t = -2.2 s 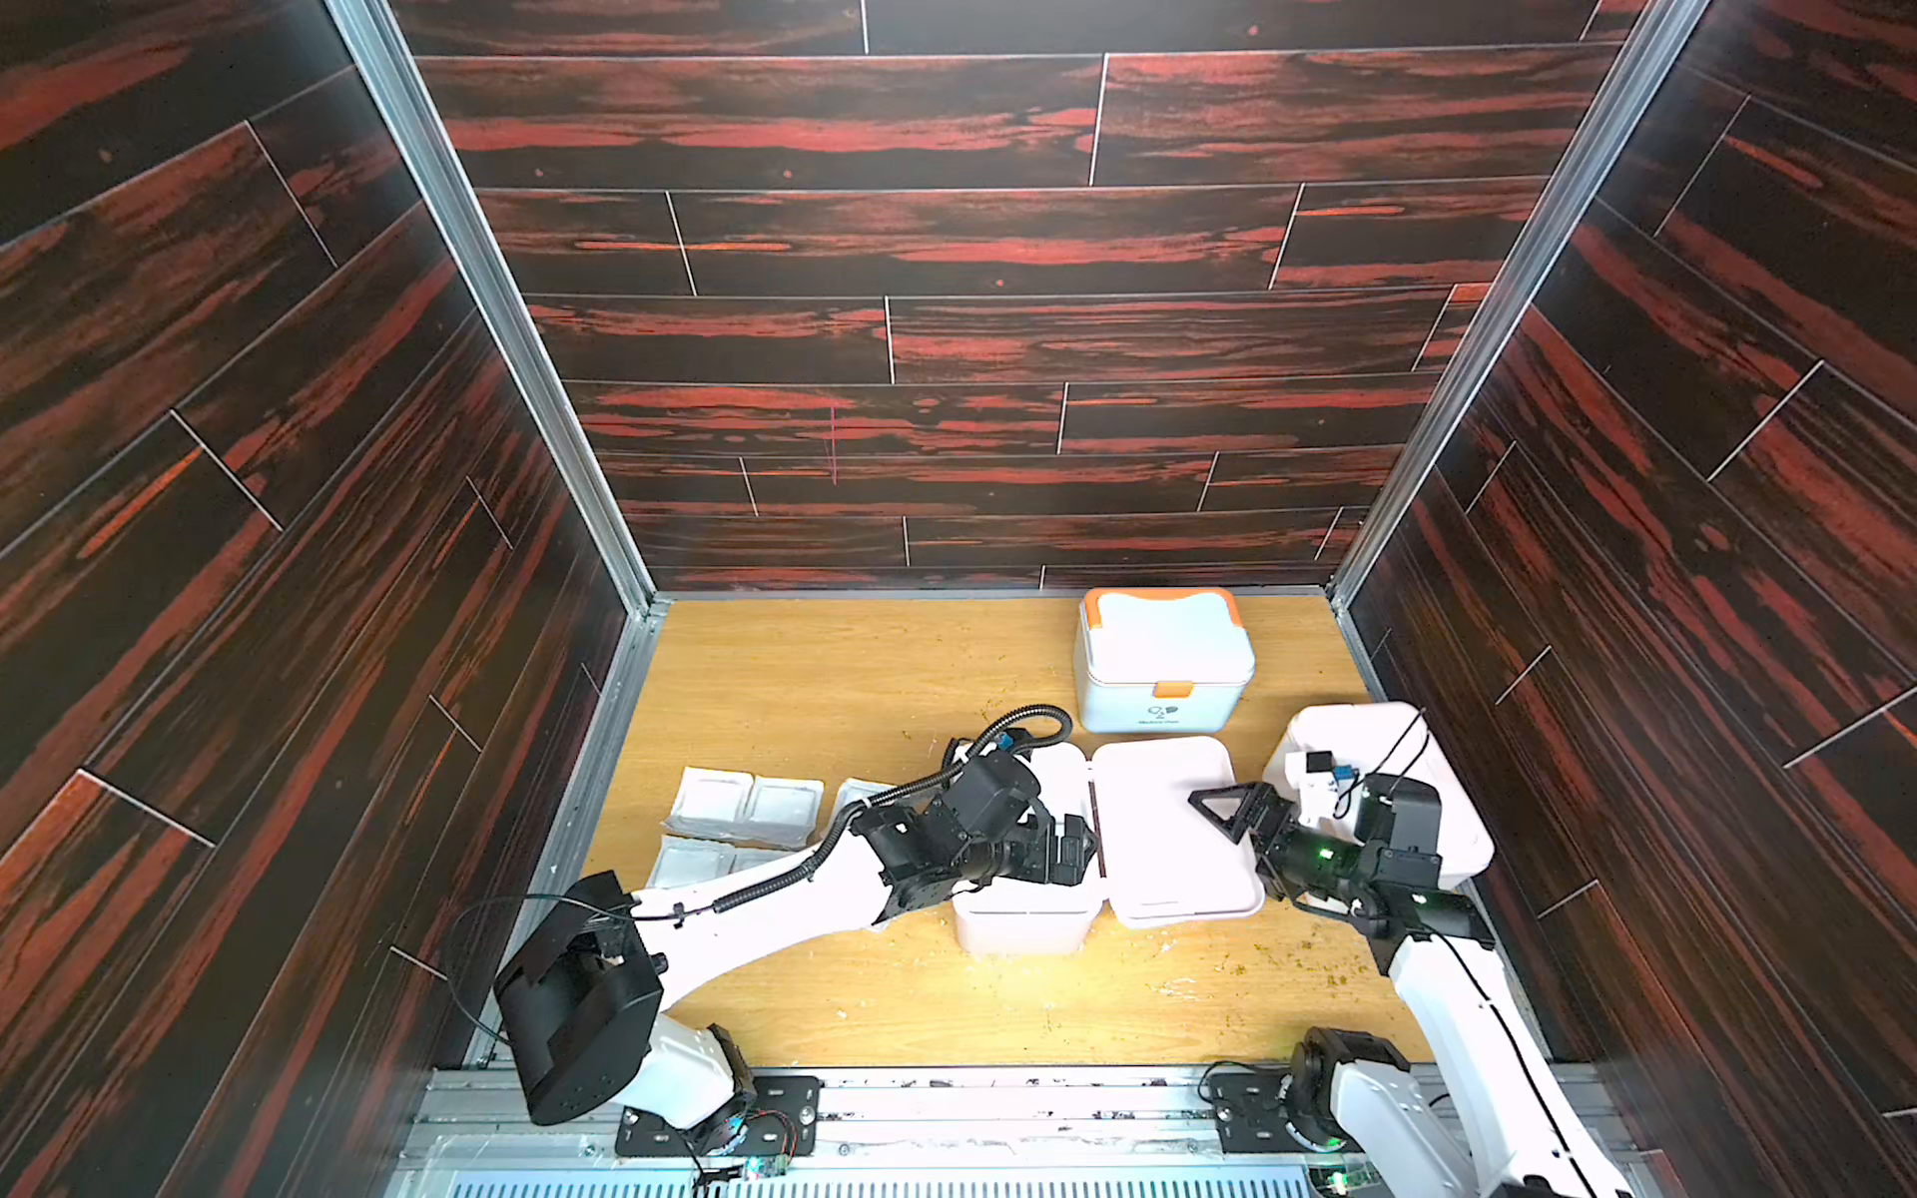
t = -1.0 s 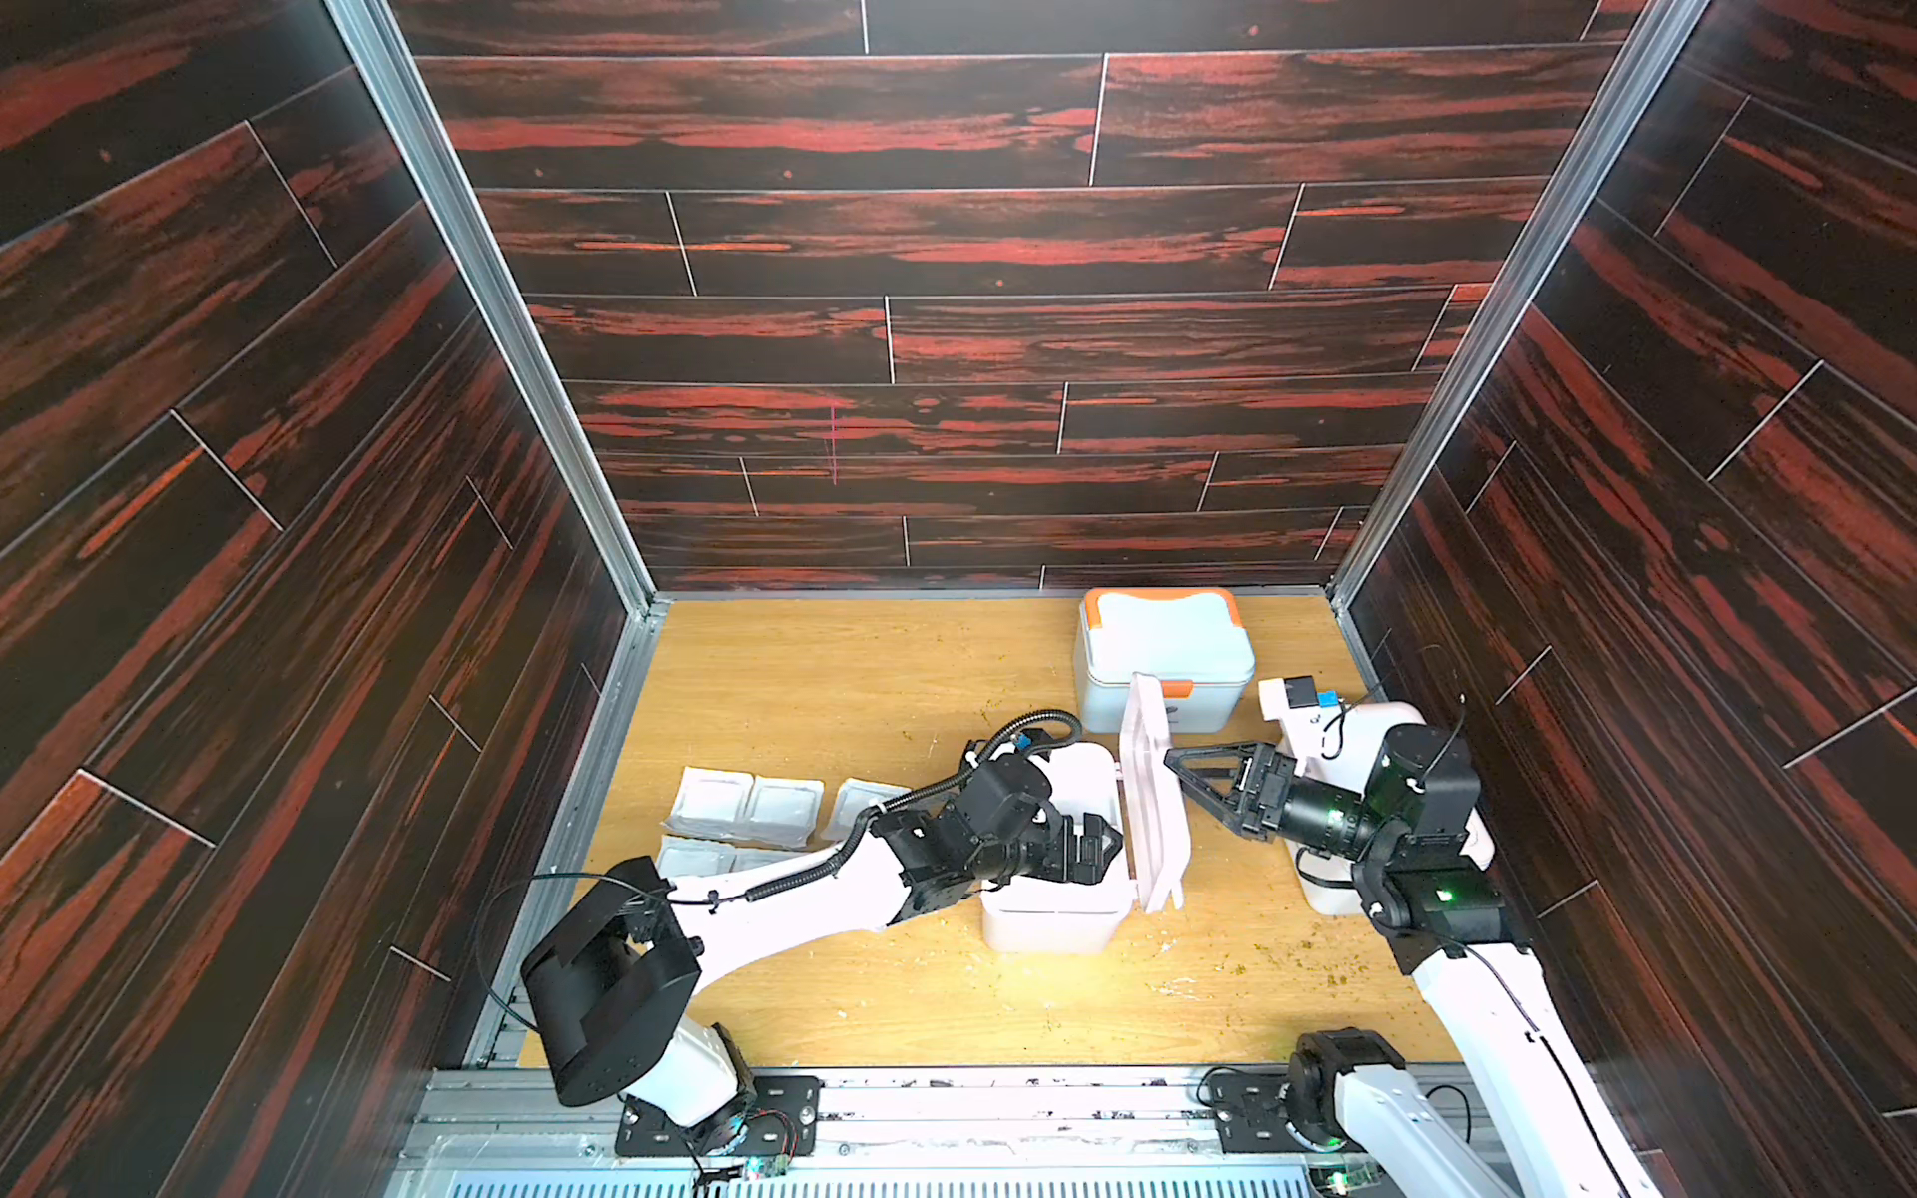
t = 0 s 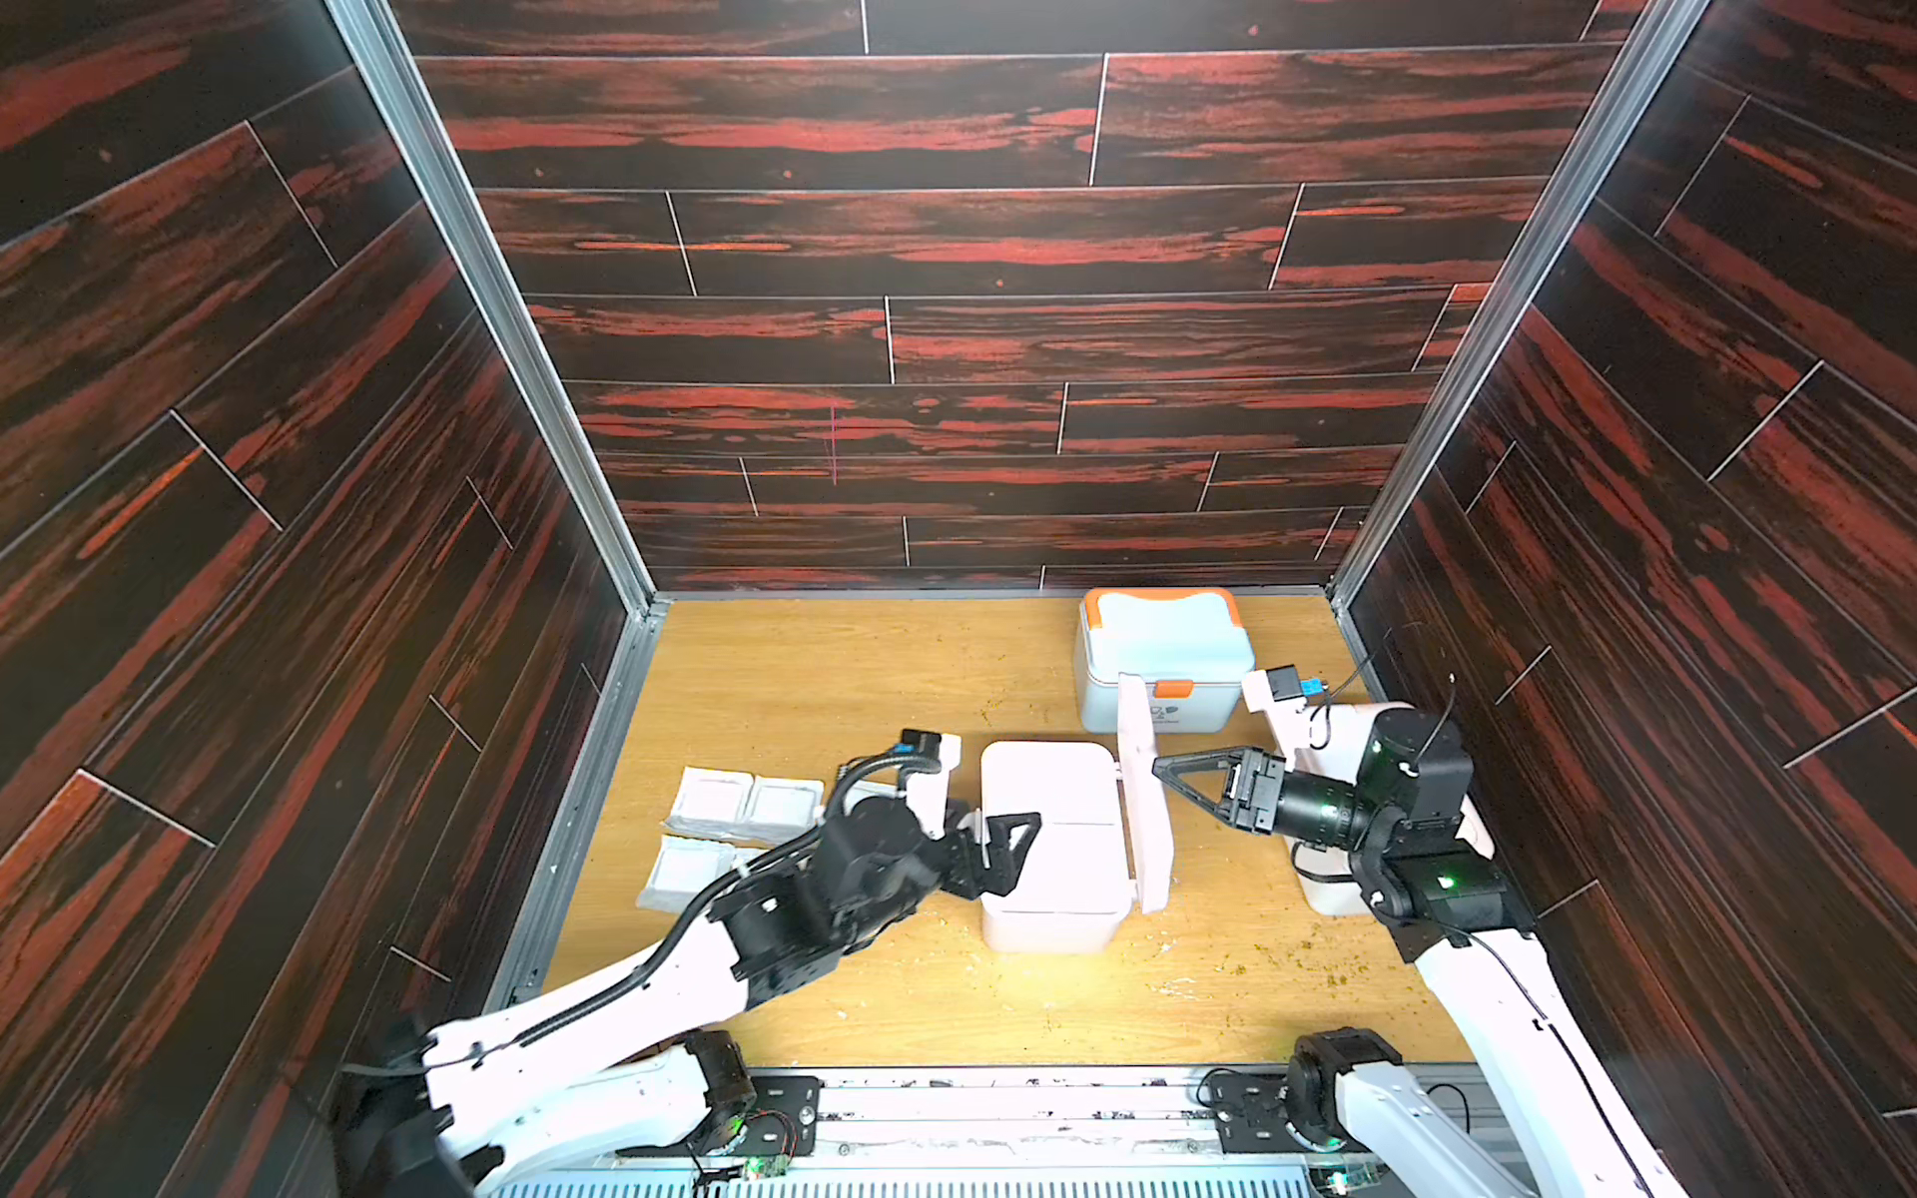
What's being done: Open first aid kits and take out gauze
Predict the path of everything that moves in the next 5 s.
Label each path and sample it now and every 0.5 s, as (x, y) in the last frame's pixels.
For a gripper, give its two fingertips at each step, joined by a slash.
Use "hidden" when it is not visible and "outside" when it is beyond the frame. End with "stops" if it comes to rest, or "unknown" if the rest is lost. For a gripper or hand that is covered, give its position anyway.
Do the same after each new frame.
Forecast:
robot's left gripper: (969, 804)/(1039, 821) (924, 797)/(995, 815) (923, 800)/(995, 817) (919, 799)/(994, 813) (910, 800)/(987, 805) (925, 803)/(989, 793) (947, 830)/(992, 807) (980, 845)/(1013, 818) (982, 837)/(1010, 810) (973, 837)/(1004, 810) (957, 843)/(993, 816)
robot's right gripper: (1155, 766)/(1163, 773) (1106, 781)/(1116, 783) (1070, 804)/(1094, 814) (1100, 769)/(1141, 781) (1157, 773)/(1213, 780) (1128, 793)/(1171, 792) (1053, 811)/(1088, 800) stops

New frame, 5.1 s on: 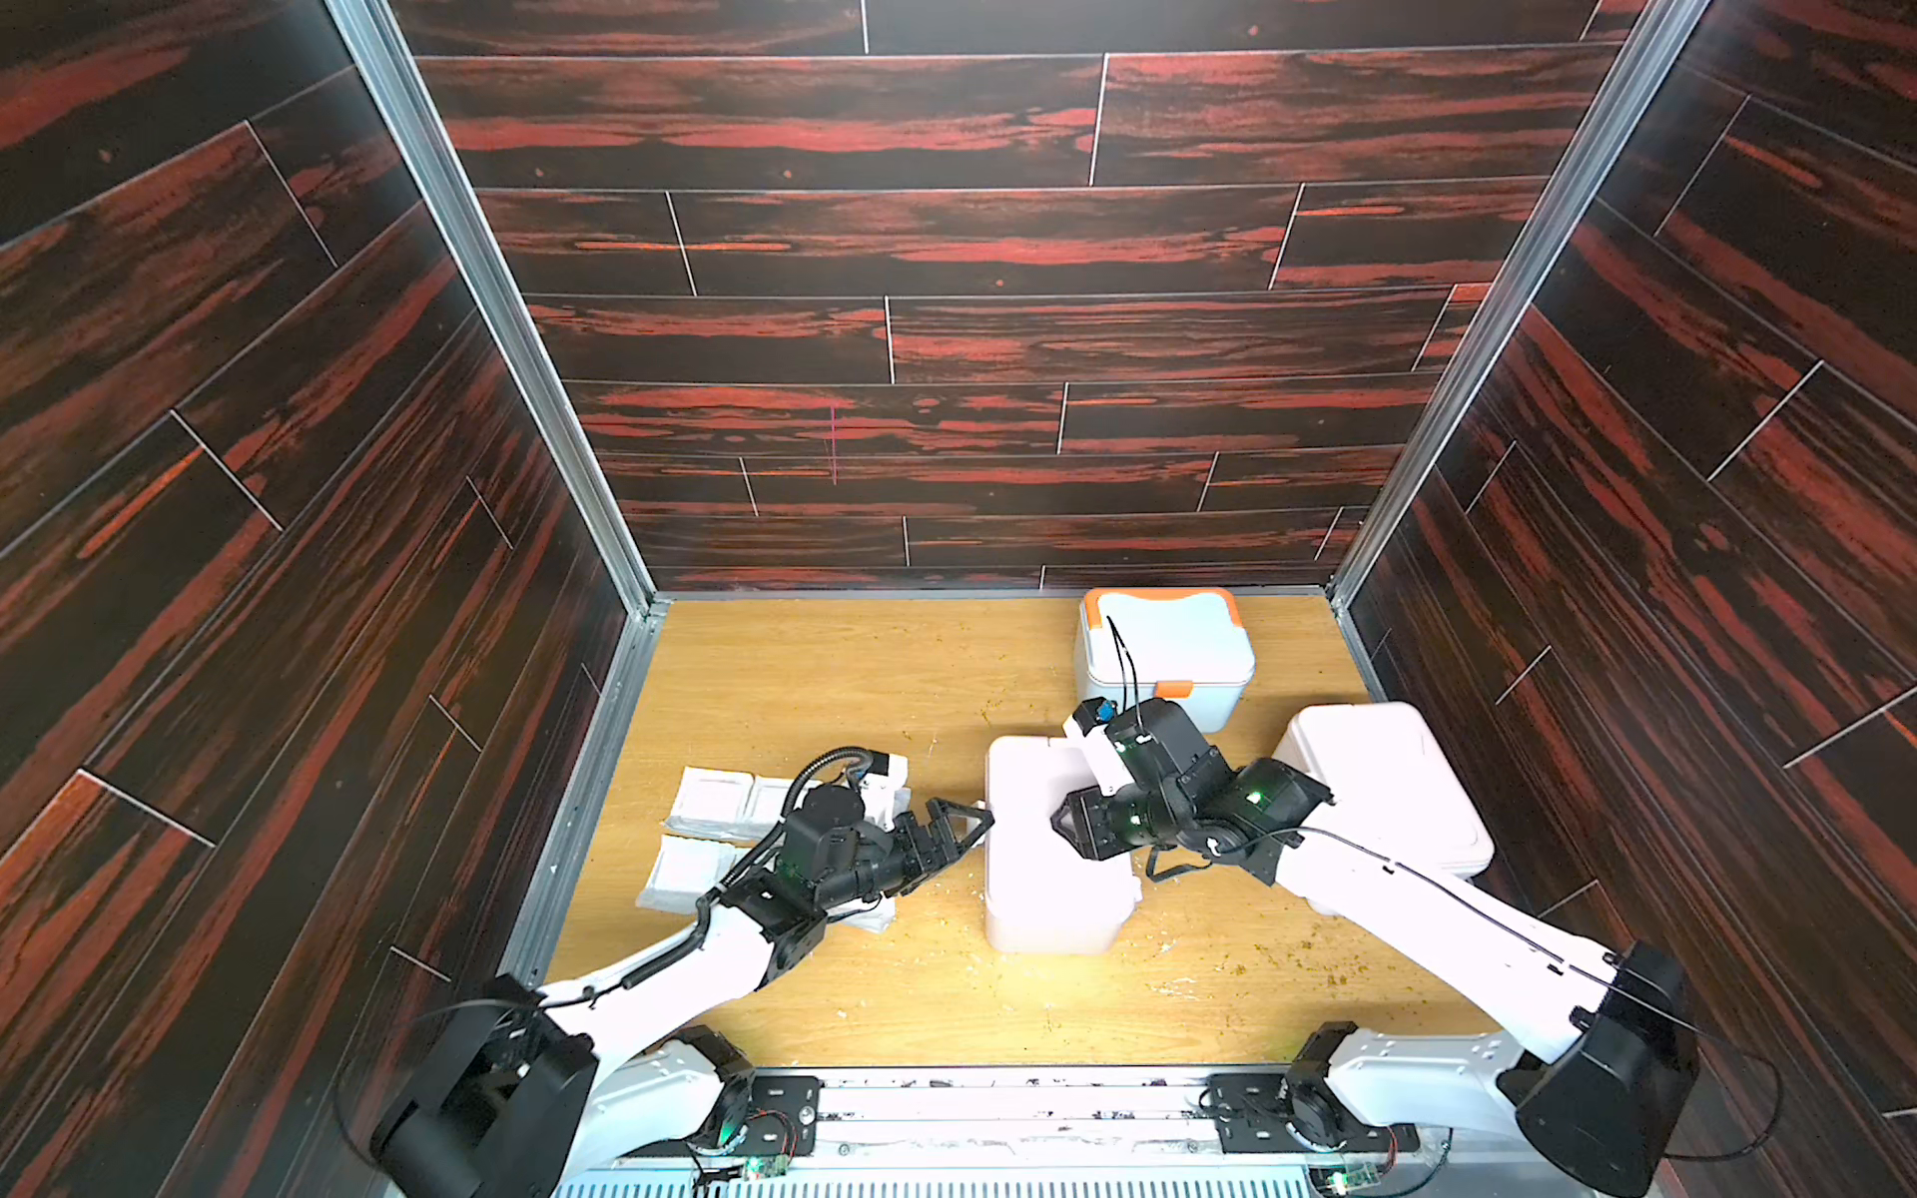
pale pink first aid kit with hinged lid: (1060, 845) (1060, 845) (1059, 844) (1055, 839) (1033, 812) (1030, 809) (1030, 809) (1029, 807) (1015, 791) (979, 749) (947, 709)
robot's left gripper: (953, 844)/(990, 818) (942, 812)/(989, 795) (971, 824)/(1024, 812) (977, 831)/(1031, 819) (958, 811)/(1013, 795) (916, 788)/(979, 772) (939, 669)/(1012, 670) (993, 673)/(1055, 690) (960, 680)/(1016, 689) (898, 674)/(952, 672) (838, 669)/(889, 653)
robot's right gripper: (1053, 823)/(1083, 814) (1074, 806)/(1119, 796) (1091, 839)/(1131, 833) (1086, 832)/(1122, 828) (1065, 793)/(1099, 791) (1070, 761)/(1128, 760) (1094, 861)/(1132, 857) (1061, 909)/(1084, 910) (1035, 864)/(1060, 865) (1022, 799)/(1050, 800) (1004, 706)/(1029, 712)

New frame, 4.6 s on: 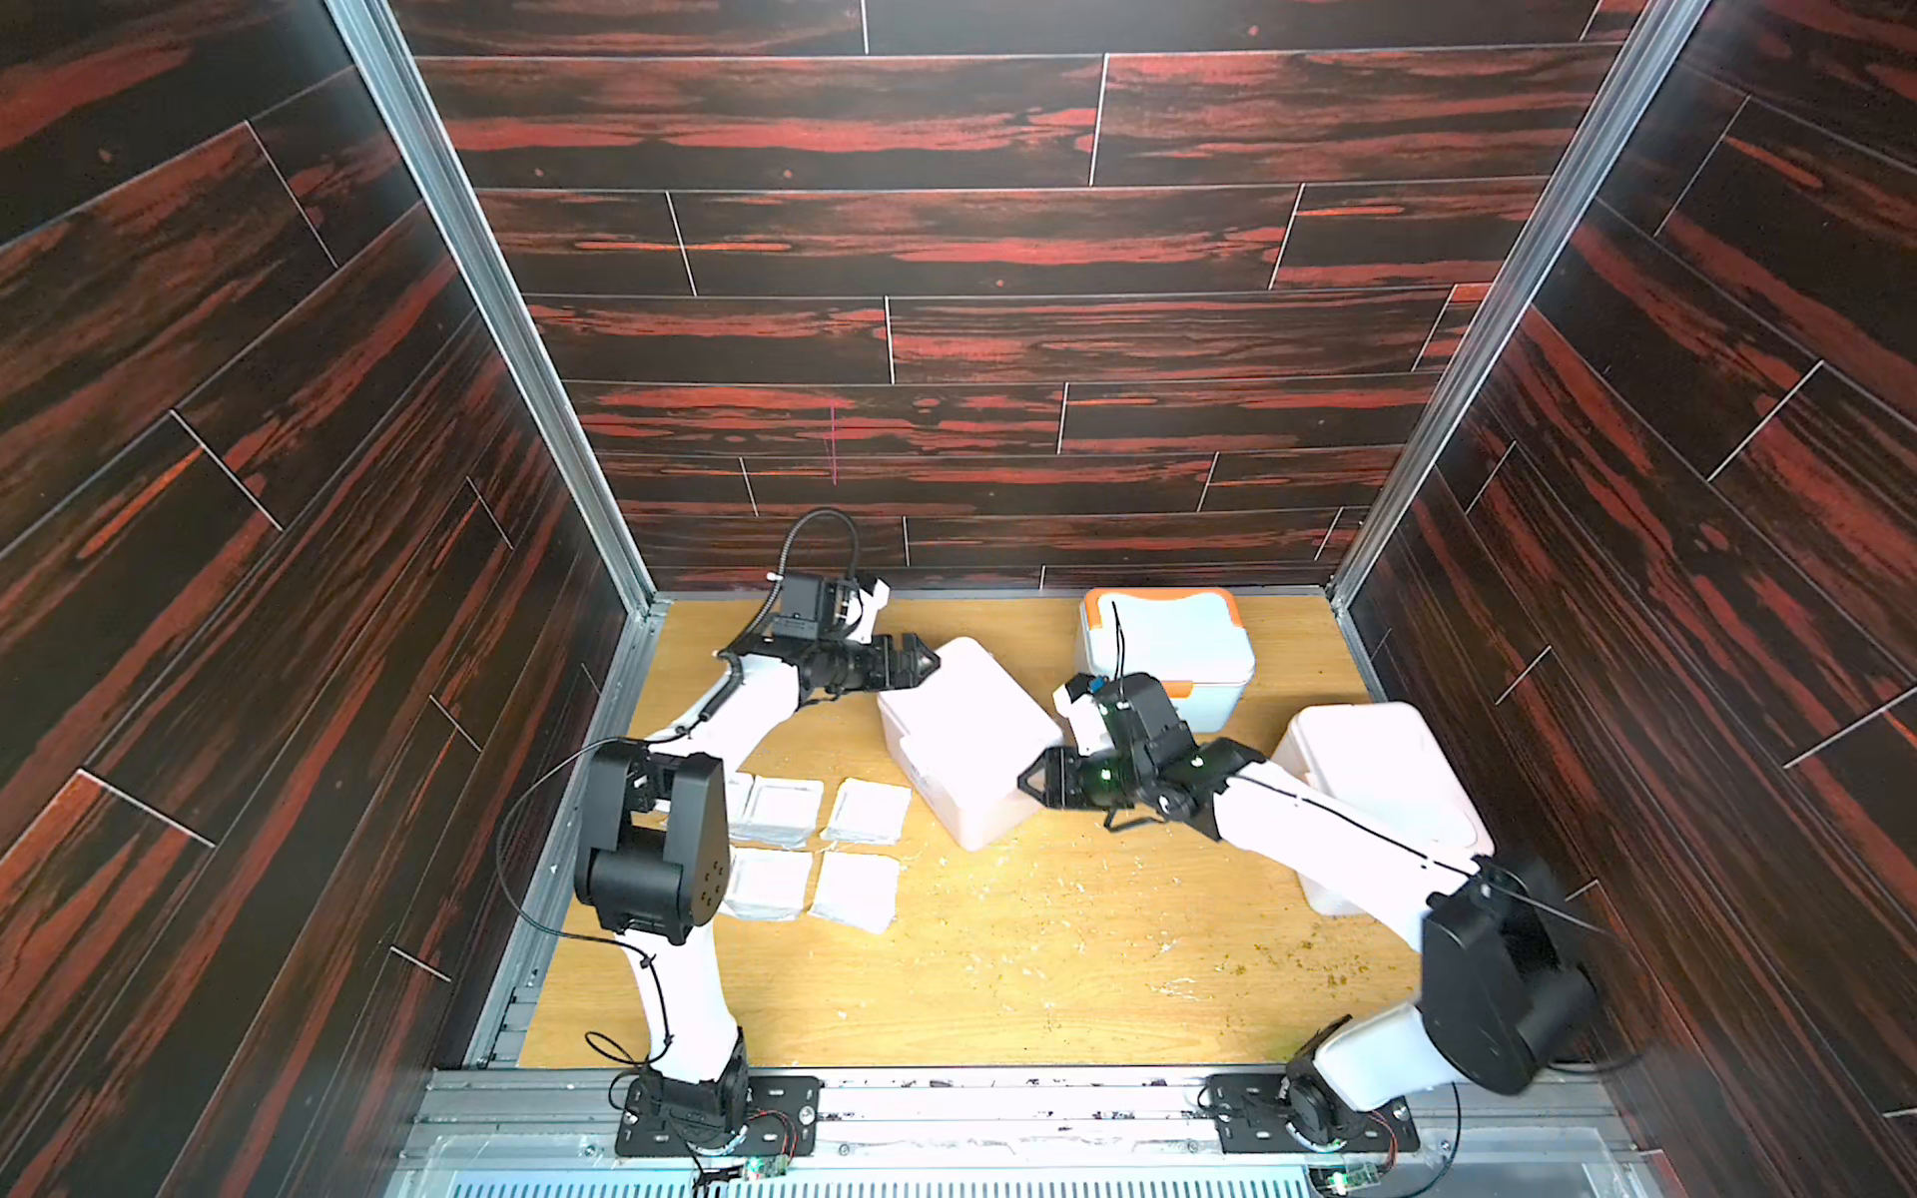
pale pink first aid kit with hinged lid: (970, 740) (945, 707) (935, 701) (926, 691) (917, 680) stops
robot's left gripper: (886, 667)/(938, 662) (823, 675)/(874, 656) (812, 645)/(862, 625) (836, 684)/(884, 666) (804, 686)/(858, 667) (834, 639)/(883, 622) (839, 679)/(889, 662) (821, 673)/(873, 653) (758, 709)/(820, 687) (691, 799)/(762, 770) (670, 816)/(746, 786)
robot's right gripper: (1020, 781)/(1047, 783) (1003, 694)/(1028, 700) (981, 732)/(1014, 743) (964, 689)/(993, 701) (969, 674)/(1003, 687) (968, 682)/(1005, 698) (968, 645)/(998, 659) (964, 659)/(1005, 674) (1053, 698)/(1110, 689) (1112, 776)/(1180, 751) (1202, 766)/(1283, 768)

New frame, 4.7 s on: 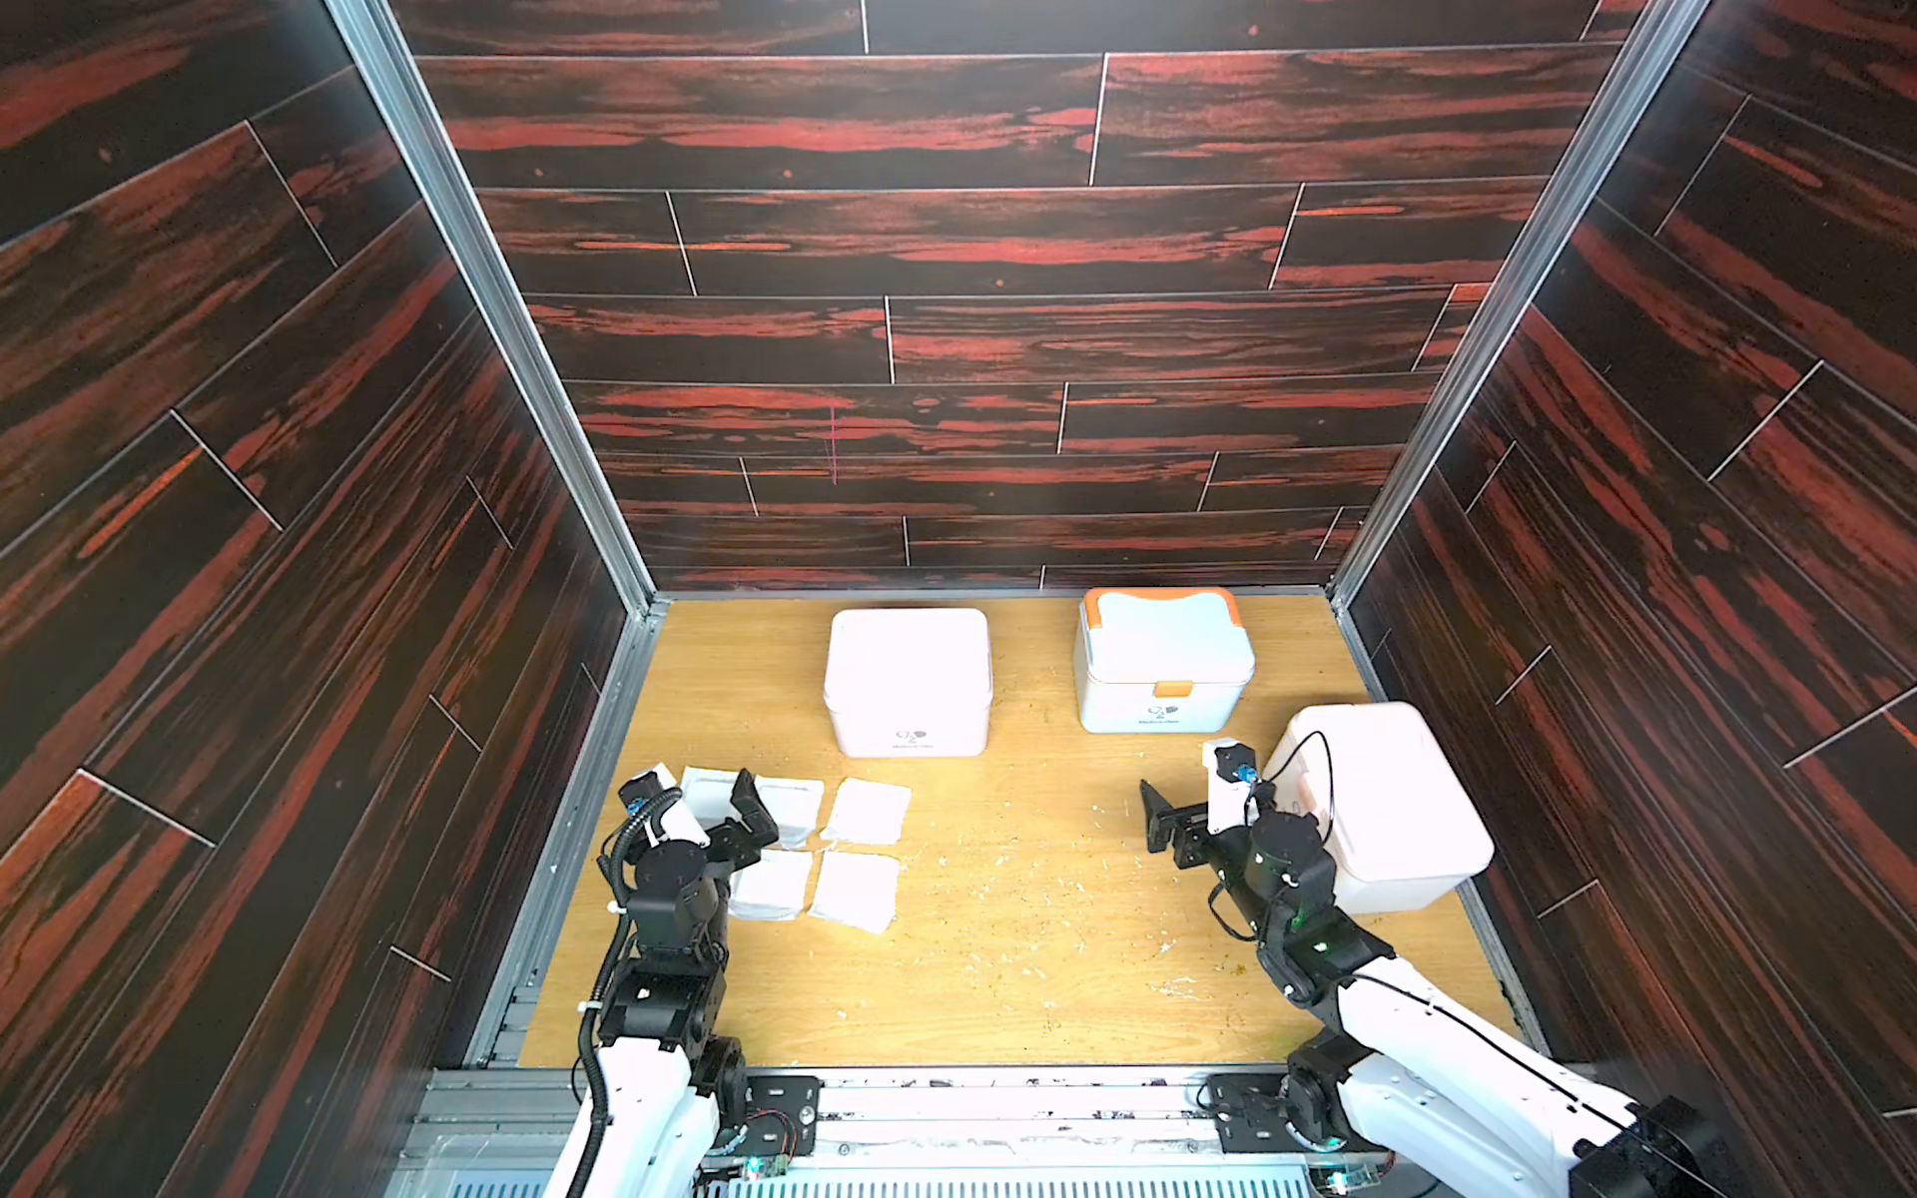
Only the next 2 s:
white first aid kit: (1381, 803) (1388, 795) (1396, 788) (1405, 779) (1411, 773)
robot's right gripper: (1143, 783)/(1217, 767) (1233, 767)/(1315, 778) (1253, 740)/(1334, 754) (1236, 742)/(1313, 747) (1240, 731)/(1312, 736)

